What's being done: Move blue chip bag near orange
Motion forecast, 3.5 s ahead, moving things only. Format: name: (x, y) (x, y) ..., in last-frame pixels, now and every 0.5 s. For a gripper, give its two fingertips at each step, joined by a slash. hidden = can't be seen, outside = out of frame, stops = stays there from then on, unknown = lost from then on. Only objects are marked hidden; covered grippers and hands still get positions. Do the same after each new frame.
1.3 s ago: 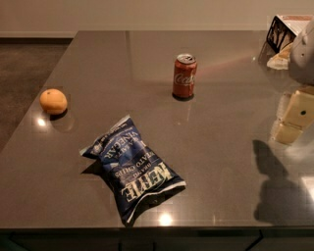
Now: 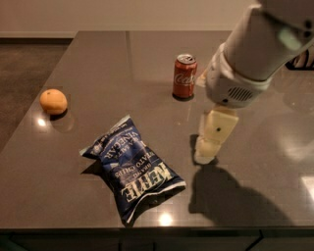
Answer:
blue chip bag: (132, 167) (132, 167) (132, 167) (126, 164) (119, 152) (108, 137) (92, 122) (90, 113)
robot gripper: (202, 162)/(202, 137) (176, 178)/(178, 147) (150, 195)/(153, 156) (137, 185)/(140, 162) (127, 170)/(130, 158) (117, 151)/(119, 145) (102, 132)/(104, 127) (99, 123)/(102, 118)

